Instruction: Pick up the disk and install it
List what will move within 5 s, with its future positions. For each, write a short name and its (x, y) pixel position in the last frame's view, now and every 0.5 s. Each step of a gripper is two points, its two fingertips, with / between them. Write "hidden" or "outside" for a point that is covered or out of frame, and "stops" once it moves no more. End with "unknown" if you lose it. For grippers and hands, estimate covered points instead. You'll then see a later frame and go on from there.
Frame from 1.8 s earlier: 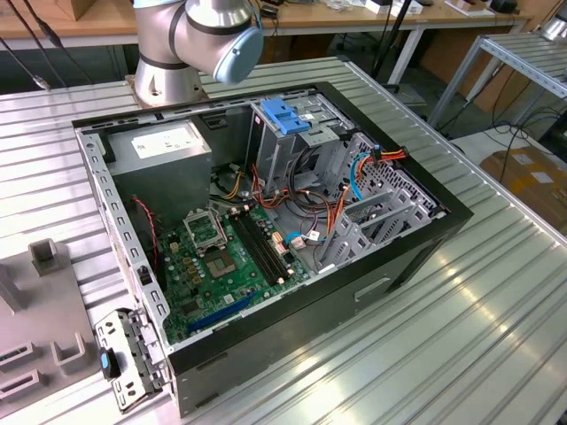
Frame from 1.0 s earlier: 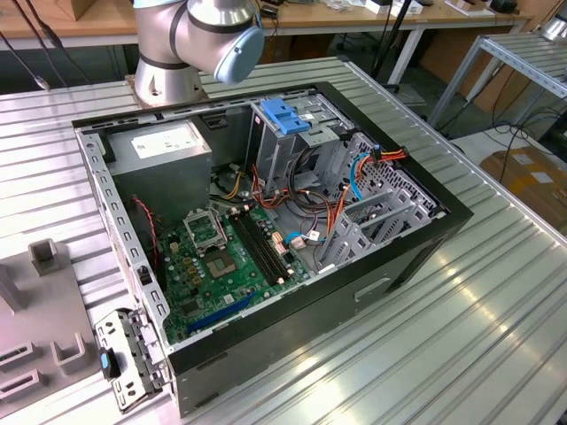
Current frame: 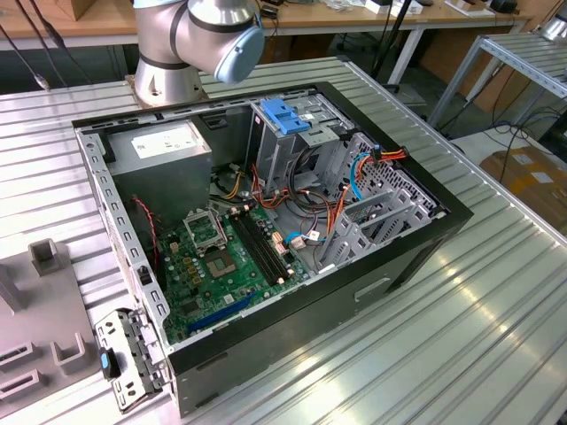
hard disk in blue caddy: hidden hidden hidden hidden hidden hidden hidden (3, 113) (5, 108) (7, 102) (11, 98)

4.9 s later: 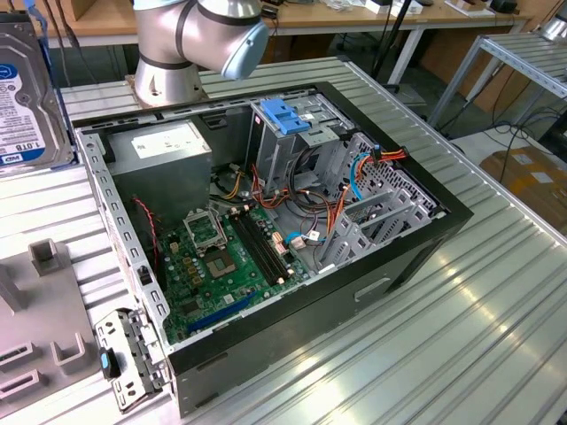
hard disk in blue caddy: (9, 98) (20, 96) (32, 95) (43, 93) (57, 91) (71, 89) (86, 87) (104, 85) (124, 83) (142, 81) (159, 79)
gripper: outside outside outside outside (3, 63)/(8, 81) (23, 61)/(29, 79) (46, 59)/(52, 76) (63, 57)/(70, 74) (87, 55)/(95, 71) (112, 52)/(121, 68) (127, 51)/(137, 66)

